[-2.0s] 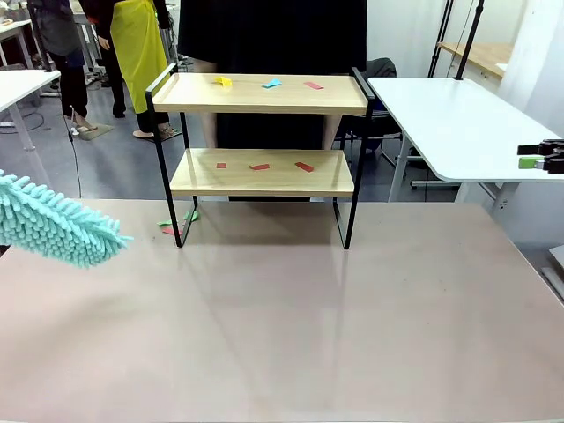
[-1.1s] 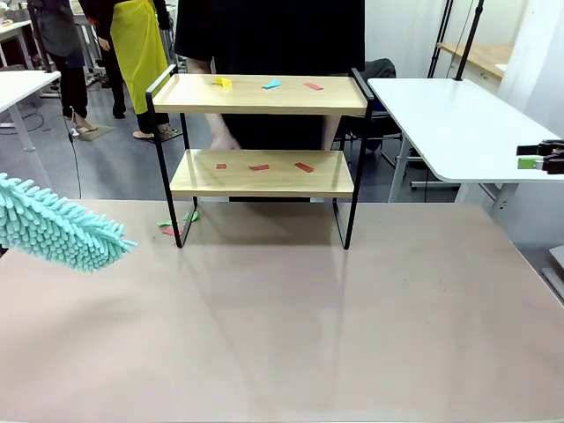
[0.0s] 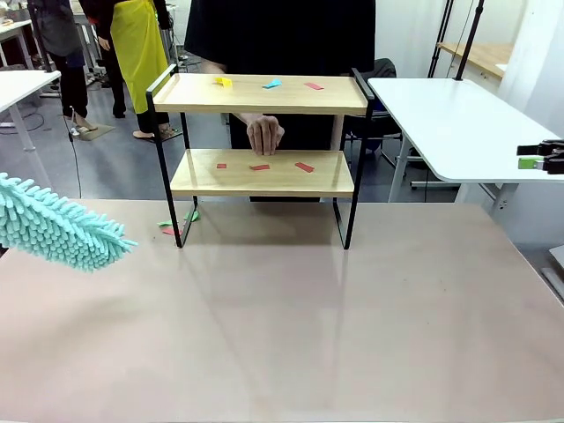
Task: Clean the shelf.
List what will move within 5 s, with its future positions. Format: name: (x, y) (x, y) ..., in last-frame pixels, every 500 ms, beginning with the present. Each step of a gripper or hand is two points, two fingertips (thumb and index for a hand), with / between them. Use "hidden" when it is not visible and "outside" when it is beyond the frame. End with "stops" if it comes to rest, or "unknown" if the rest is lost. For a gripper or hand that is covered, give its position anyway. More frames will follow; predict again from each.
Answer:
turquoise microfiber duster: (21, 213) (23, 215) (43, 214) (141, 205) (211, 207) (256, 213) (280, 207) (303, 201) (314, 191) (316, 179) (320, 170)
hand on the left: (281, 137)/(273, 154) (280, 140)/(273, 154) (276, 142)/(270, 153) (262, 139)/(255, 148) (239, 152)/(234, 162) (217, 171)/(213, 185) outside outside outside outside outside
robot's left gripper: outside outside outside outside (99, 241)/(95, 236) (171, 256)/(164, 253) (192, 253)/(185, 250) (275, 247)/(267, 246) (288, 233)/(280, 233) (309, 217)/(301, 217) (320, 209)/(312, 209)

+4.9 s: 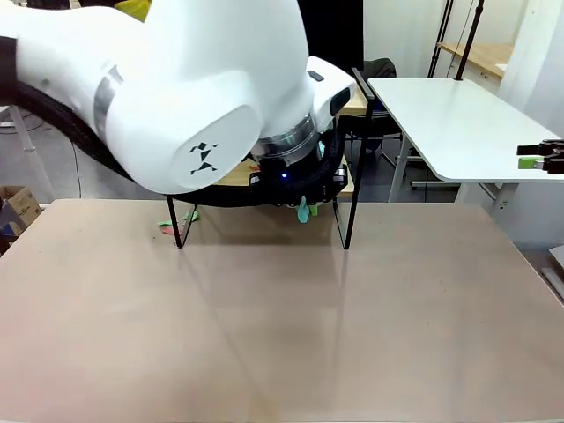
turquoise microfiber duster: (318, 171) (327, 167) (333, 176) (308, 178) (283, 179) (257, 181) (222, 180) (192, 174) (185, 168) (196, 165) (215, 159)
small red paper scrap: hidden hidden (221, 166) hidden hidden hidden hidden hidden (146, 219) stops
robot's left gripper: (316, 209)/(308, 209) (337, 204)/(330, 205) (349, 215)/(341, 216) (338, 220)/(331, 221) (306, 220)/(299, 220) (261, 221)/(254, 221) (219, 222)/(212, 221) (177, 211)/(170, 209) (180, 204)/(173, 201) (178, 206)/(170, 204) (204, 193)/(196, 191)

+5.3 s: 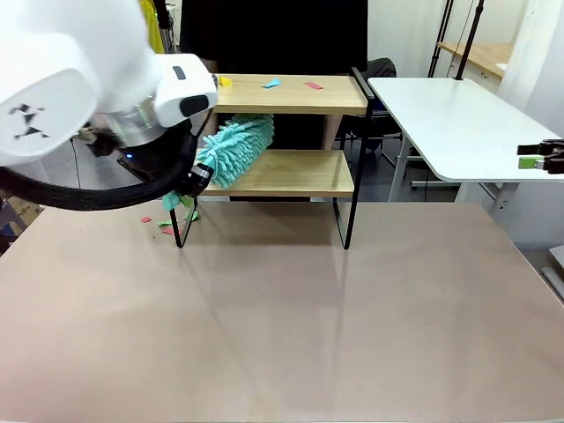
turquoise microfiber duster: (224, 160) (214, 166) (163, 188) (64, 224) (43, 232) (41, 234) stops
red paper strip: hidden (171, 173) hidden (171, 173) (171, 173) (171, 173) (171, 173) (171, 173) (170, 204) (169, 217) (169, 219)
hand on the right: (316, 182)/(316, 199) (316, 182)/(316, 199) (316, 182)/(316, 199) (316, 182)/(316, 199) (315, 182)/(315, 199) (314, 182)/(314, 199) (313, 182)/(314, 199) (272, 73)/(262, 77) (264, 68)/(251, 73) stops
robot's left gripper: (192, 200)/(184, 198) (152, 206)/(146, 203) (50, 199)/(48, 193) outside outside outside stops

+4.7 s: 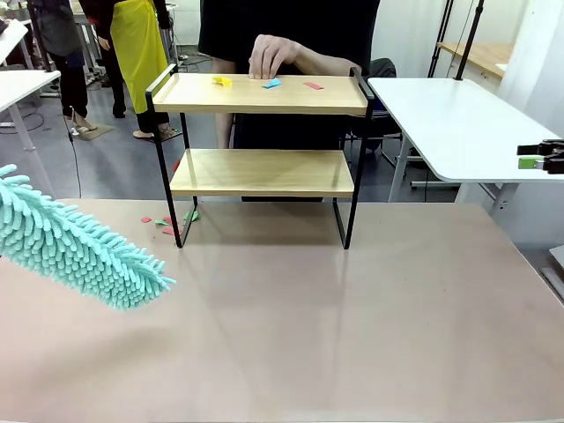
turquoise microfiber duster: (40, 236) (40, 236) (110, 176) (178, 122) (245, 68) (305, 23) (327, 20) (326, 33) (334, 59) (338, 78) (335, 85)
hand on the left: (230, 172)/(227, 186) (224, 170)/(220, 184) (219, 171)/(215, 185) stops
hand on the right: (264, 72)/(250, 78) (264, 72)/(251, 77) (264, 72)/(251, 77) (281, 112)/(273, 120) (299, 151)/(295, 164) (313, 182)/(313, 199) stops
robot's left gripper: outside outside outside (18, 93)/(20, 89) (144, 65)/(141, 64) (218, 39)/(213, 39) (279, 42)/(270, 42) (303, 56)/(294, 56) (329, 77)/(320, 76) (343, 106)/(334, 105) (343, 114)/(334, 113)

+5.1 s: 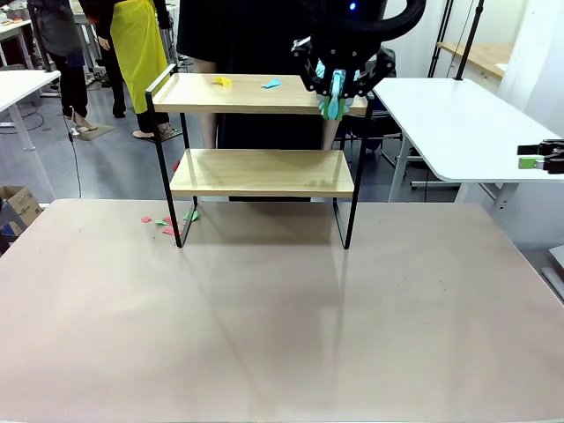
turquoise microfiber duster: (335, 86) (287, 84) (220, 78) (166, 68) (144, 51) (157, 35) (170, 19) (172, 24) (166, 34) (147, 68) (93, 159)
yellow paper scrap: (223, 81) (220, 81) (190, 99) (156, 159) (167, 241) stops
blue paper scrap: (272, 84) (256, 84) (233, 84) hidden (191, 165) (191, 165) (191, 165) (191, 165) (191, 165) (191, 165) hidden
robot's left gripper: (338, 118)/(330, 117) (295, 114)/(286, 112) (219, 106)/(210, 103) (146, 88)/(137, 83) (142, 76)/(132, 71) (148, 62)/(138, 57) (139, 35)/(129, 31) (117, 38)/(109, 35) (69, 35)/(62, 31) outside outside

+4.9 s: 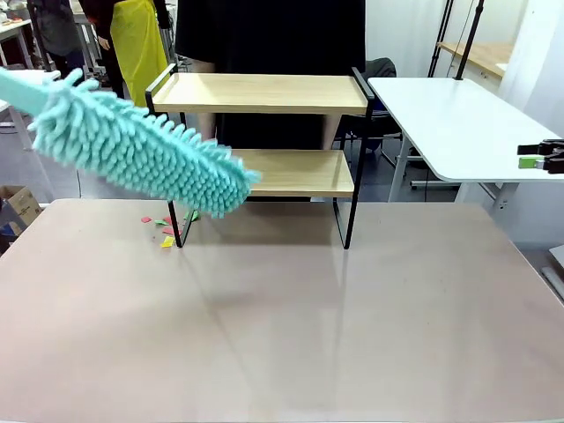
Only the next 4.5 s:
turquoise microfiber duster: (101, 135) (62, 257) (55, 275) (62, 269) (60, 270) (72, 268) (161, 258) (230, 248) (258, 239) (282, 228)
robot's left gripper: outside outside outside outside outside outside (16, 217)/(22, 211) (109, 243)/(112, 236) (130, 245)/(132, 239) (168, 245)/(169, 241)
robot's right gripper: (517, 152)/(519, 162) (517, 152)/(519, 162) (517, 152)/(519, 162) (517, 152)/(519, 162) (517, 152)/(519, 162) (517, 149)/(519, 159) (491, 125)/(504, 132) (462, 123)/(488, 131) (438, 140)/(469, 147) (413, 168)/(424, 195)

